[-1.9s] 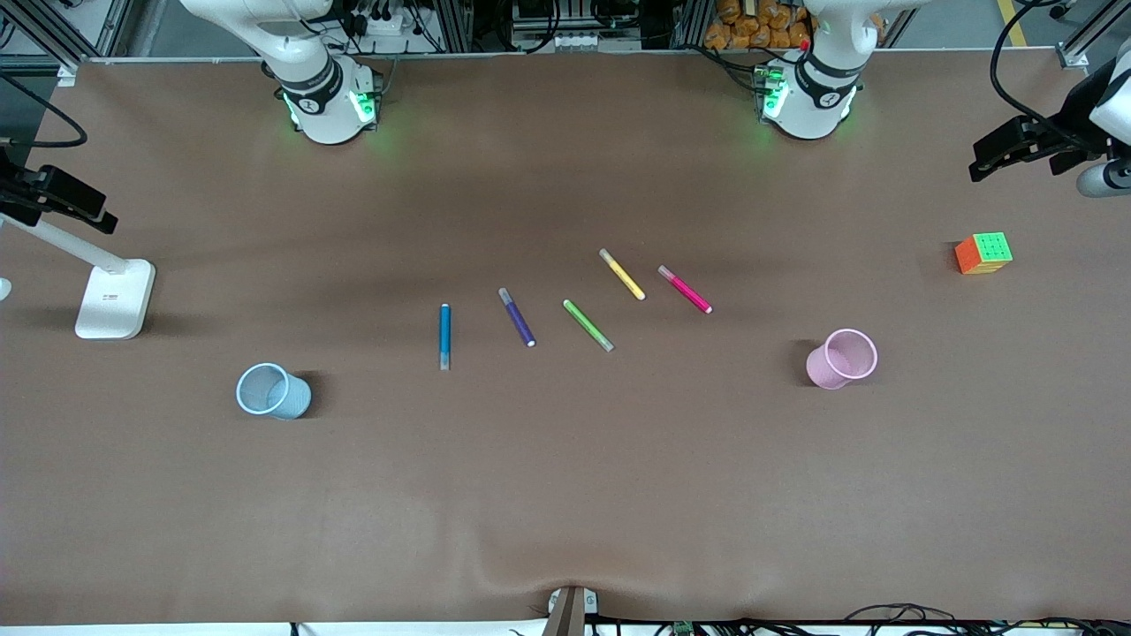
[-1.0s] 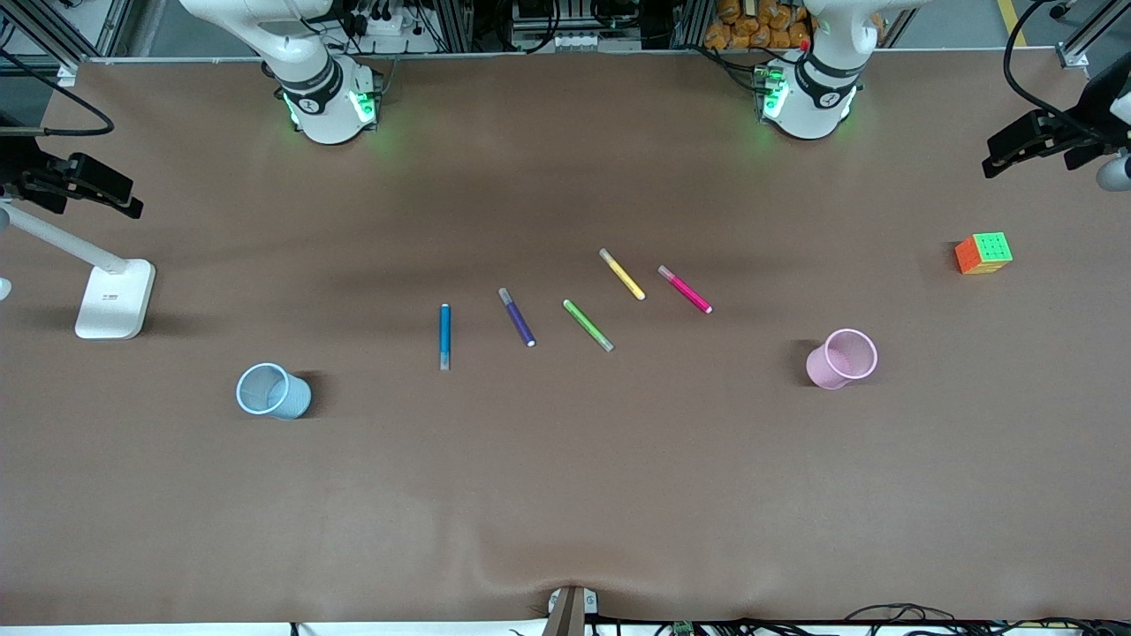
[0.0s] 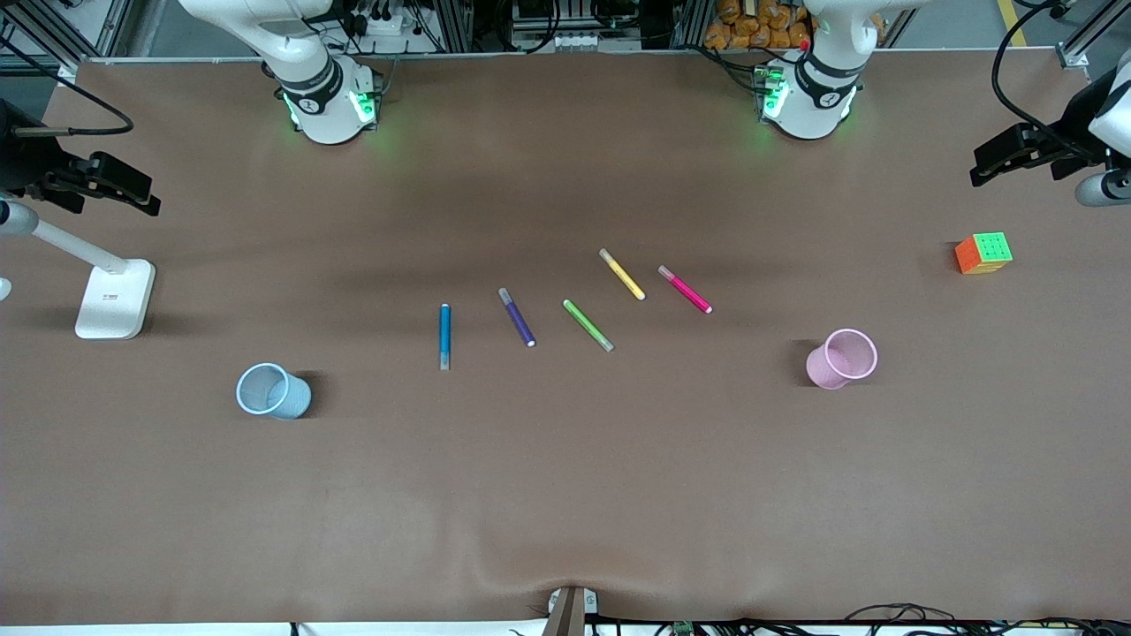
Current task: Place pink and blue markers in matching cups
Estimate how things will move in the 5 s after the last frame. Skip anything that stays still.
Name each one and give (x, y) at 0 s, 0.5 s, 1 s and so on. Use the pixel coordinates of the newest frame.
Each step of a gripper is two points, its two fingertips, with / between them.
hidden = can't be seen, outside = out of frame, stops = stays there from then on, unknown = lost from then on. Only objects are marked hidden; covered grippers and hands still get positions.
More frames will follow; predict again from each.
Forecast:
robot's left gripper: (978, 183)/(1053, 175) (976, 183)/(1051, 176) (968, 186)/(1042, 180) (970, 188)/(1044, 181) (973, 188)/(1047, 181) (971, 191)/(1045, 185) (967, 194)/(1041, 187) (959, 193)/(1033, 188) (936, 202)/(1009, 195) (899, 226)/(968, 215) (895, 227)/(963, 215)
robot's right gripper: (86, 207)/(156, 209) (88, 204)/(158, 206) (86, 205)/(156, 205) (82, 203)/(151, 201) (94, 201)/(163, 198) (116, 213)/(186, 207) (124, 228)/(192, 223) (128, 235)/(196, 230) (124, 255)/(193, 249) (129, 284)/(197, 277) (140, 291)/(206, 284)

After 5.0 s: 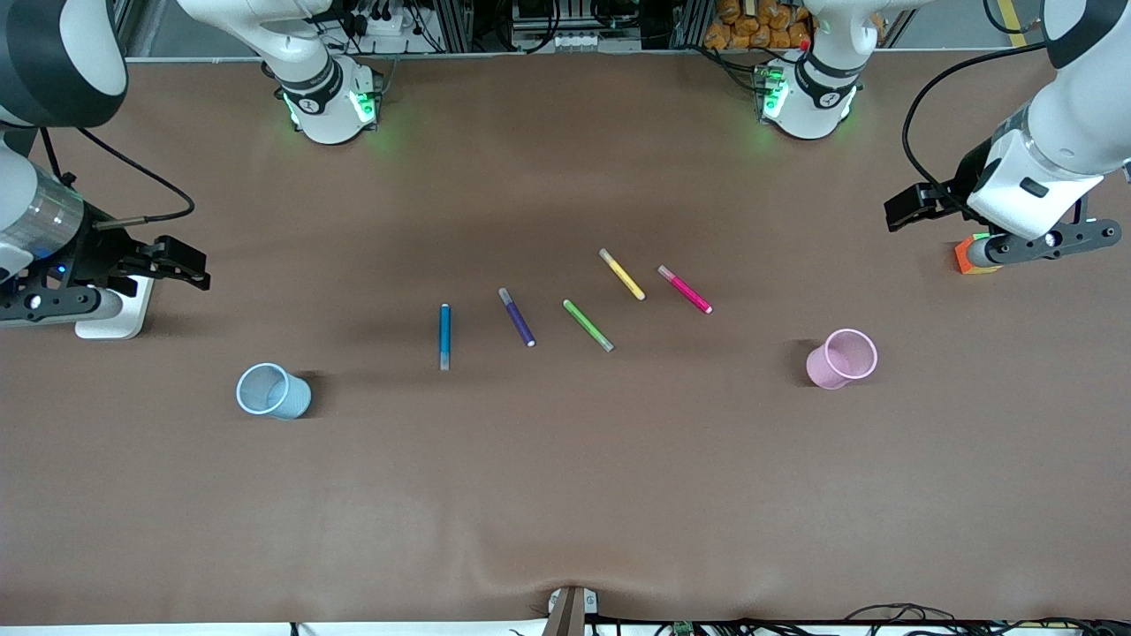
robot's left gripper: (894, 227)/(963, 215) (898, 228)/(966, 216) (898, 228)/(966, 216) (847, 258)/(910, 237) (746, 290)/(797, 259) (715, 296)/(759, 263) (698, 302)/(734, 265) (668, 286)/(702, 252) (668, 284)/(703, 253) (664, 285)/(696, 255) (666, 280)/(690, 258)
robot's right gripper: (139, 290)/(206, 284) (169, 301)/(234, 292) (217, 312)/(278, 300) (245, 341)/(304, 328) (269, 356)/(326, 342) (334, 364)/(389, 352) (384, 387)/(436, 373) (413, 391)/(462, 375) (421, 371)/(466, 356) (432, 367)/(476, 352) (427, 359)/(470, 346)

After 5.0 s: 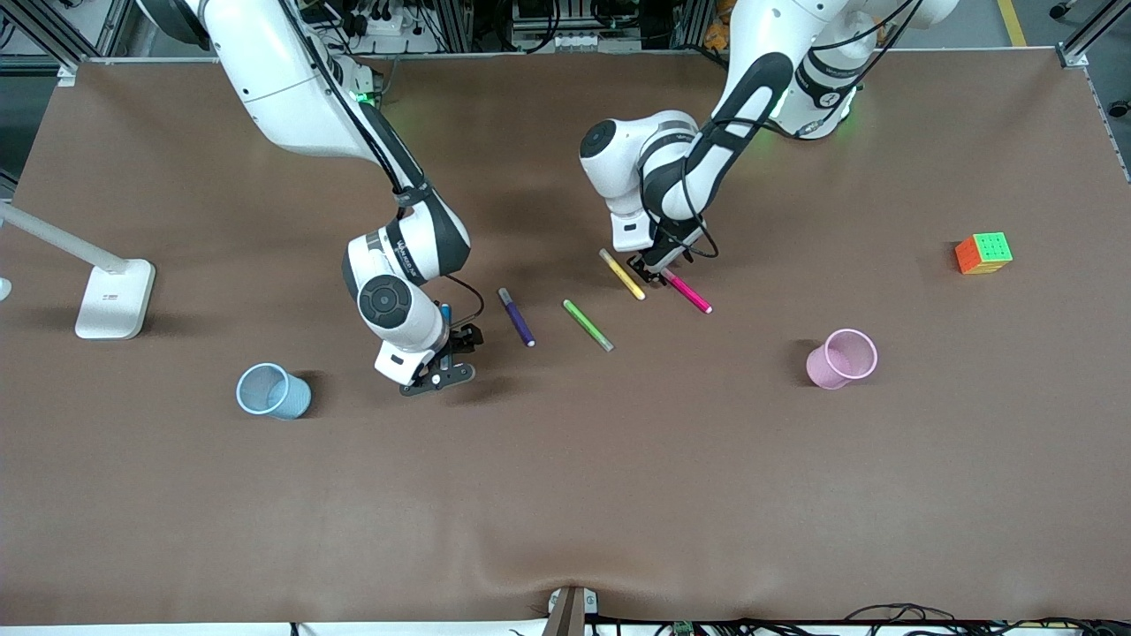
blue marker: (445, 337) (445, 337) (442, 341) (438, 345) hidden (364, 405) (289, 443) (161, 484) (209, 460) (259, 421) (273, 407)
pink marker: (686, 290) (686, 290) (686, 290) (696, 301) (730, 313) (777, 313) (828, 313) (862, 304) (858, 308) (851, 322) (856, 331)
robot's left gripper: (666, 280)/(690, 258) (669, 284)/(688, 267) (675, 279)/(681, 274) (682, 291)/(688, 286) (714, 301)/(720, 295) (761, 297)/(768, 291) (806, 295)/(814, 289) (859, 292)/(866, 286) (851, 300)/(858, 294) (850, 315)/(856, 309) (855, 326)/(861, 320)
robot's right gripper: (427, 359)/(470, 346) (429, 362)/(468, 350) (444, 359)/(452, 357) (441, 362)/(449, 359) (435, 371)/(444, 367) (379, 421)/(388, 415) (283, 471)/(295, 466) (145, 517)/(161, 512) (207, 483)/(220, 479) (263, 434)/(274, 430) (272, 422)/(282, 418)

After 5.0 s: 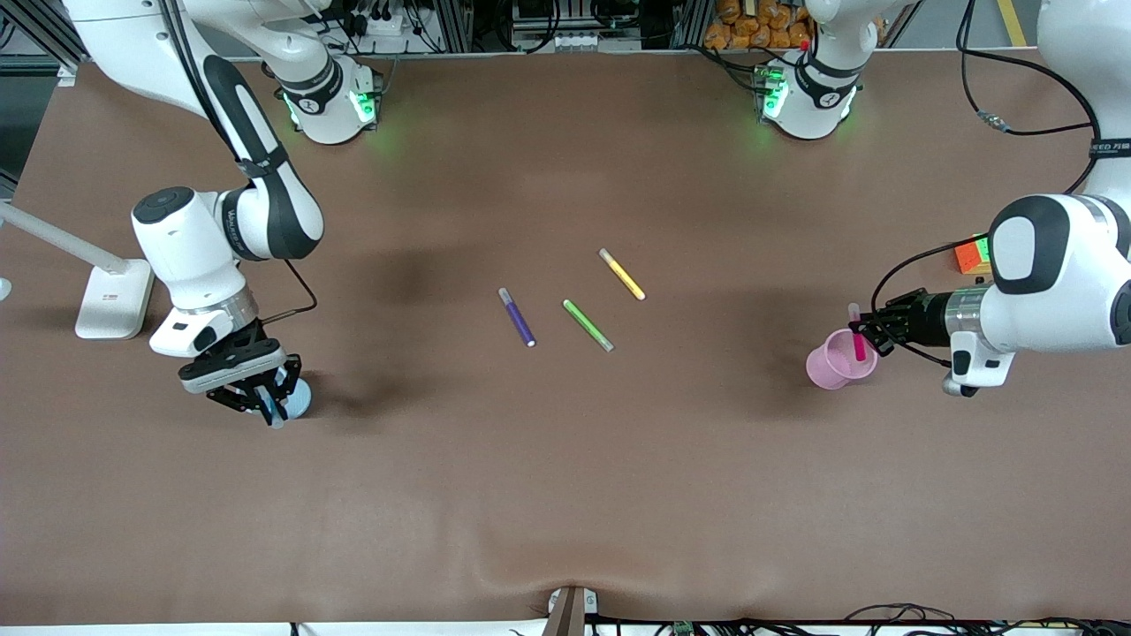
robot's left gripper: (855, 327)/(861, 321) (850, 335)/(855, 328) (846, 345)/(860, 329) (867, 362)/(897, 327) (916, 352)/(956, 323) (965, 345)/(1012, 318) (990, 329)/(1047, 307) (1011, 308)/(1080, 290) (1017, 291)/(1088, 272) (1001, 244)/(1074, 228) (986, 196)/(1058, 181)
robot's right gripper: (271, 422)/(282, 418) (261, 421)/(272, 418) (259, 418)/(269, 415) (263, 416)/(275, 412) (240, 417)/(292, 401) (238, 410)/(293, 392) (229, 395)/(284, 377) (203, 363)/(258, 348) (180, 317)/(237, 307) (139, 269)/(201, 261) (101, 220)/(169, 215)

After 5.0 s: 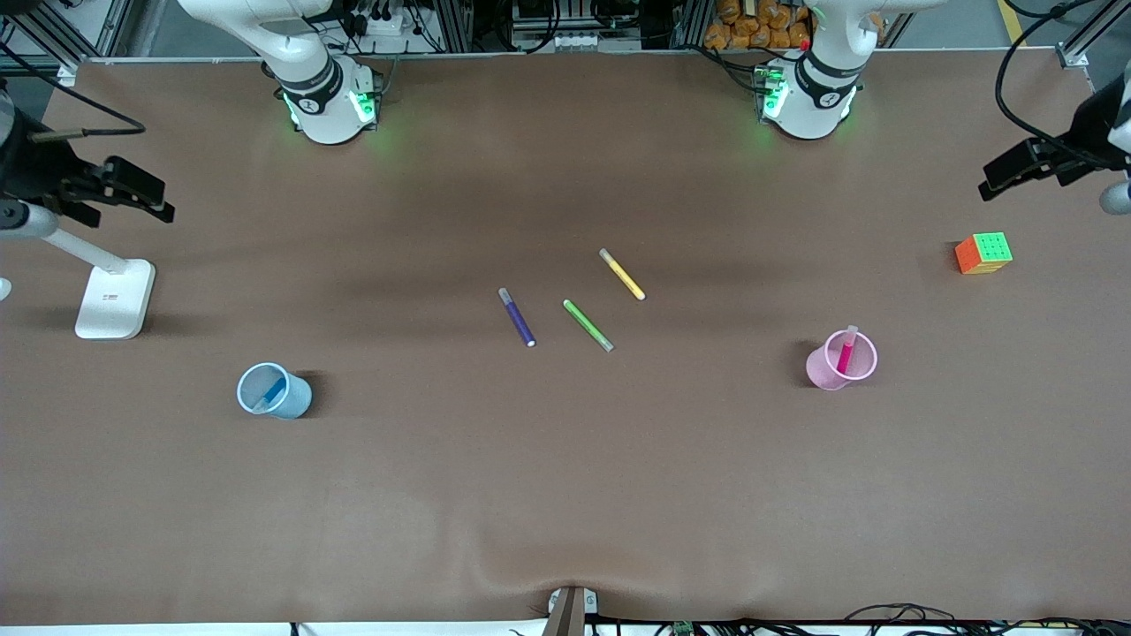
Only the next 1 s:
robot's left gripper: (988, 197)/(1059, 183) (973, 184)/(1046, 171) (971, 172)/(1048, 165)
robot's right gripper: (103, 222)/(171, 217) (84, 201)/(154, 201) (90, 196)/(160, 197)

